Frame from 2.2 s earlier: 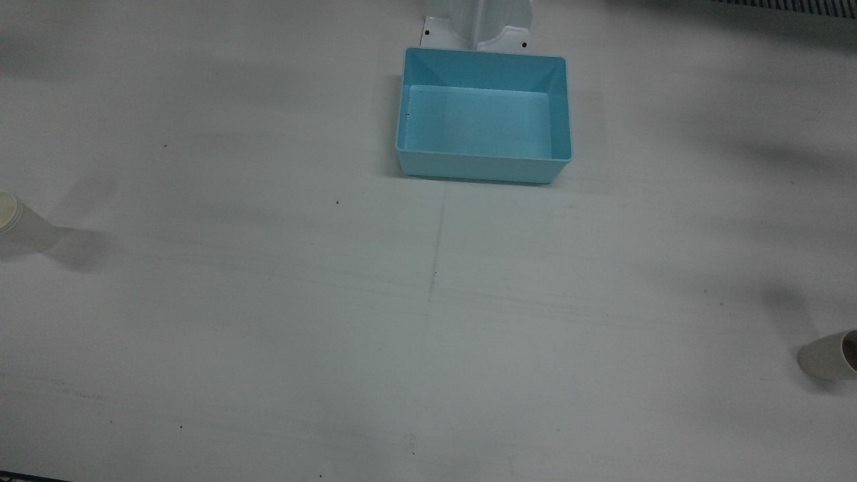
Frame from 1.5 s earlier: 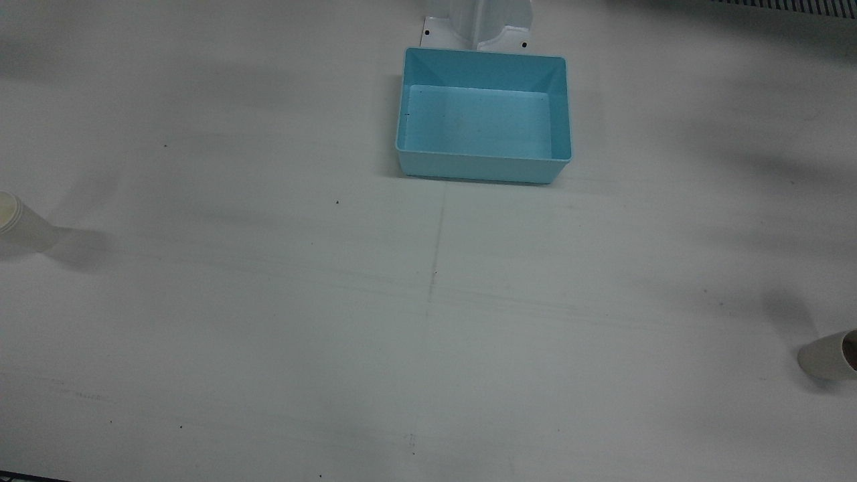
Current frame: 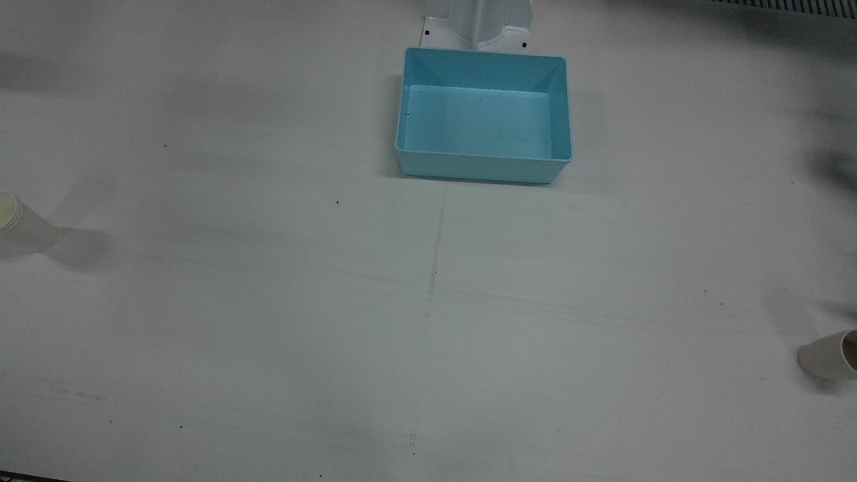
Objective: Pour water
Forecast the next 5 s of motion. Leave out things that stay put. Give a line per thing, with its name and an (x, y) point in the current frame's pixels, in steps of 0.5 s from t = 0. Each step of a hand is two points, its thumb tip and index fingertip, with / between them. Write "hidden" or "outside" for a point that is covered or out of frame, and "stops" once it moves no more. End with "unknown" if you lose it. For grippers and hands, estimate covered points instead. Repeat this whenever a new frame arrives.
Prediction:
right robot hand: outside outside outside outside (823, 303)/(856, 399) (817, 304)/(856, 401) (804, 306)/(856, 404) (796, 309)/(847, 405) (791, 310)/(829, 386) (788, 313)/(816, 371) (787, 319)/(813, 367)

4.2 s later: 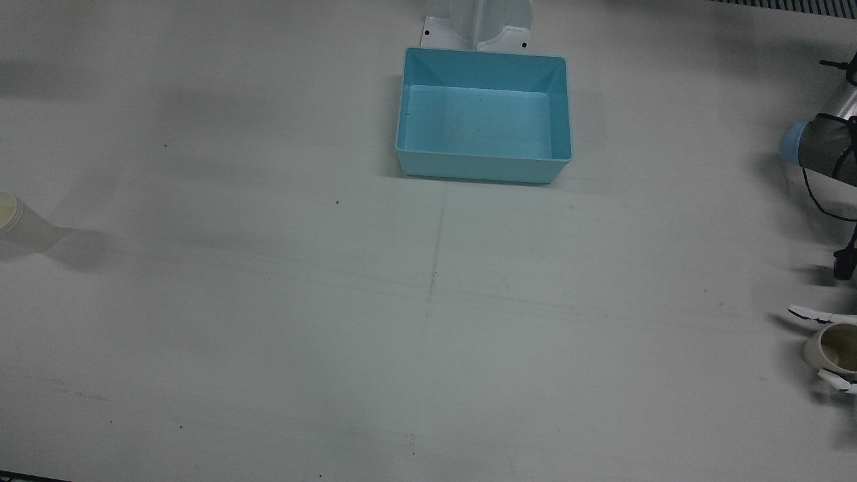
beige cup: (837, 351) (834, 346) (831, 341) (827, 335) (820, 323) (815, 324) (809, 322) (807, 321) (808, 320) (810, 319) (814, 317)
left robot hand: outside outside outside outside outside outside outside outside outside (60, 191)/(5, 283) (66, 191)/(18, 266)
right robot hand: (789, 309)/(818, 372) (787, 316)/(815, 369) (786, 323)/(812, 366) (783, 326)/(807, 360) (772, 315)/(797, 348) (765, 316)/(788, 349) (758, 314)/(779, 346) (754, 312)/(775, 345) (756, 312)/(777, 344) (760, 311)/(780, 343) (766, 309)/(786, 341)

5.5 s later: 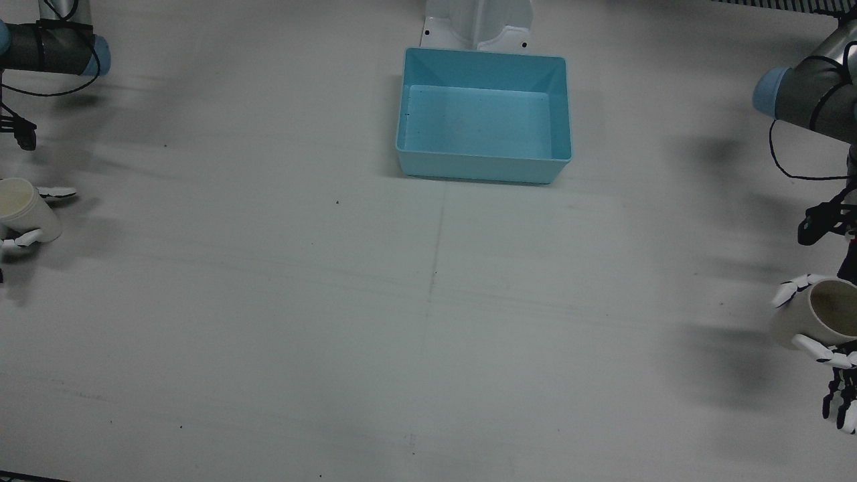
white paper cup stack: (24, 210) (14, 196) (5, 182) (32, 166) (80, 149) (128, 132) (165, 132) (195, 146) (224, 159) (258, 142) (237, 137)
beige cup: (820, 313) (750, 288) (681, 262) (612, 243) (543, 227) (474, 212) (427, 202) (397, 196) (366, 190) (355, 199) (355, 198)
left robot hand: (76, 191)/(41, 233) (56, 176)/(24, 218) (37, 160)/(6, 203) (61, 151)/(34, 191) (110, 148)/(87, 180) (160, 144)/(141, 168) (195, 145)/(179, 170) (219, 150)/(206, 180) (243, 155)/(232, 191) (275, 131)/(263, 171) (254, 127)/(236, 167)
right robot hand: (773, 305)/(794, 337) (706, 280)/(721, 310) (639, 254)/(648, 282) (580, 233)/(578, 261) (526, 215)/(511, 245) (472, 197)/(444, 228) (432, 186)/(398, 217) (404, 181)/(368, 211) (376, 177)/(338, 205) (363, 183)/(328, 217) (363, 181)/(328, 215)

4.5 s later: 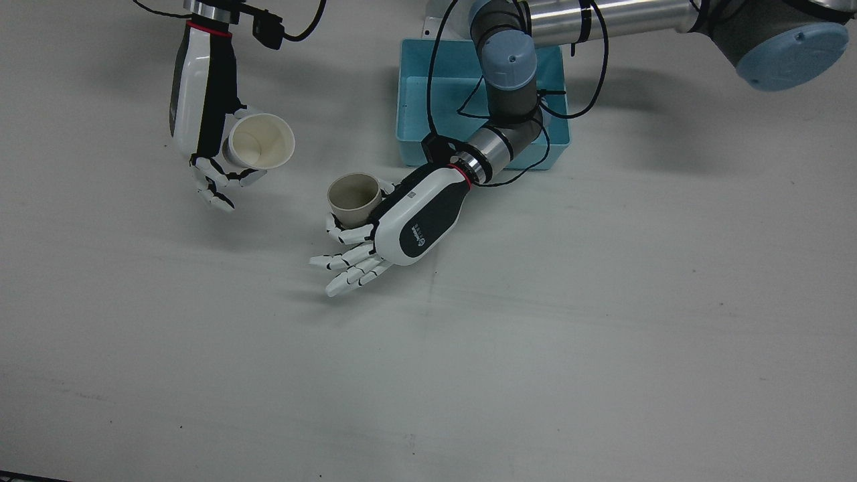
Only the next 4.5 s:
white paper cup stack: (258, 142) (238, 137) (217, 132) (194, 134) (160, 175) (269, 226) (380, 277) (431, 308) (444, 323) (441, 321)
beige cup: (355, 199) (355, 198) (355, 196) (363, 198) (412, 218) (484, 250) (556, 281) (677, 308) (802, 326) (823, 328)
left robot hand: (276, 131)/(264, 171) (255, 127)/(237, 167) (234, 124)/(210, 162) (213, 123)/(176, 163) (189, 140)/(106, 190) (158, 126)/(84, 187) (128, 111)/(62, 184) (89, 109)/(31, 189) (55, 112)/(3, 195) outside
right robot hand: (363, 183)/(328, 217) (363, 182)/(328, 215) (364, 180)/(328, 214) (372, 181)/(336, 216) (420, 195)/(381, 237) (480, 226)/(451, 268) (540, 256)/(521, 300) (645, 290)/(640, 328) (756, 319)/(766, 348) (781, 321)/(794, 348)

